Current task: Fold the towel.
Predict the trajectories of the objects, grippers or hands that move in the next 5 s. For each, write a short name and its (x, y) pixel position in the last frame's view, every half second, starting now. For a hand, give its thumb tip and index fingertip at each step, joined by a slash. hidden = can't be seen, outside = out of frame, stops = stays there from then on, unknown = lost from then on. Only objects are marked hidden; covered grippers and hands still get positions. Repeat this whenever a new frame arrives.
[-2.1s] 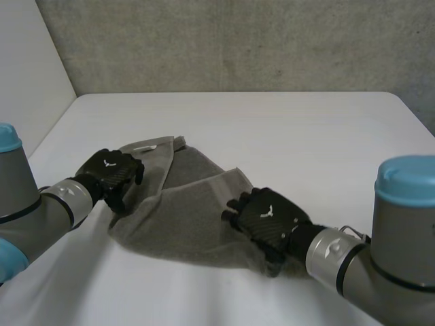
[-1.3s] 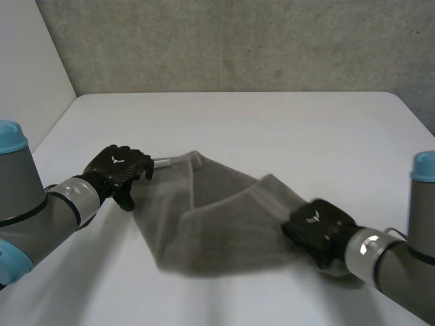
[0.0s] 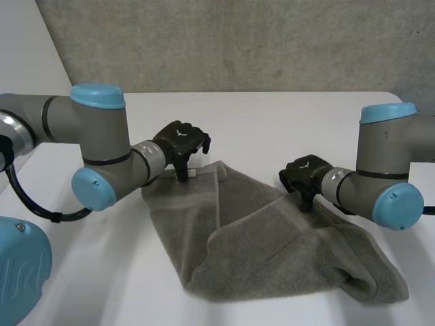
gray towel: (261, 237) (262, 236) (262, 237) (262, 235) (241, 48) (233, 99) (225, 151) (225, 151) (227, 152) (228, 153) (249, 127)
left hand: (183, 181)/(205, 152) (187, 187)/(209, 159) (196, 200)/(219, 179) (187, 172)/(201, 157) outside outside (120, 188)/(130, 177) (110, 181)/(123, 165) (122, 198)/(141, 162) (123, 182)/(133, 170) (69, 124)/(83, 105)
right hand: (306, 210)/(289, 191) (313, 191)/(296, 178) (317, 203)/(298, 188) (319, 188)/(300, 173) outside outside (351, 189)/(334, 170) (361, 180)/(343, 162) (364, 183)/(345, 165) (371, 179)/(353, 160) (423, 99)/(401, 79)

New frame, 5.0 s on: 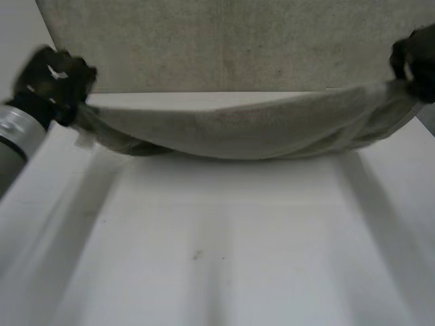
gray towel: (249, 127) (248, 178) (239, 111) (230, 116) (231, 163) (246, 190) (245, 177) (245, 175) (245, 177) (245, 177) (257, 178)
left hand: (69, 124)/(83, 105) (66, 122)/(83, 104) (87, 47)/(100, 32) (102, 122)/(116, 110) (96, 192)/(113, 176) (99, 188)/(119, 174) (130, 154)/(142, 143) (138, 147)/(148, 129) (133, 150)/(156, 101) (119, 176)/(142, 114) (125, 201)/(148, 138)
right hand: (423, 99)/(401, 79) (419, 109)/(400, 94) outside (365, 116)/(348, 102) (378, 178)/(358, 160) (397, 177)/(377, 161) (361, 150)/(349, 137) (350, 145)/(339, 129) (354, 147)/(336, 104) (365, 190)/(341, 147) (367, 205)/(354, 185)

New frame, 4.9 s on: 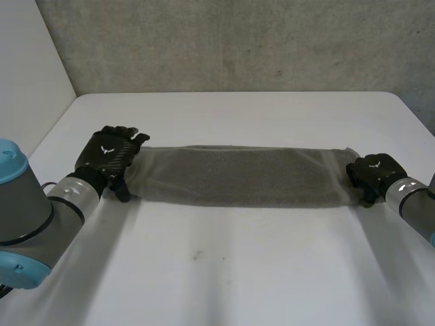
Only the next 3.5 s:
gray towel: (245, 177) (306, 182) (261, 184) (249, 185) (247, 185) (242, 186) (233, 188) (228, 190)
left hand: (125, 200)/(148, 138) (126, 202)/(149, 141) (126, 204)/(148, 141) (127, 206)/(150, 143) (131, 207)/(155, 144) (151, 203)/(174, 139) (182, 195)/(201, 132) (200, 190)/(217, 127)
right hand: (367, 205)/(354, 185) outside (203, 194)/(185, 171) (269, 207)/(244, 169) (312, 196)/(289, 163) (302, 188)/(283, 156) (274, 195)/(255, 149) (258, 199)/(239, 145)

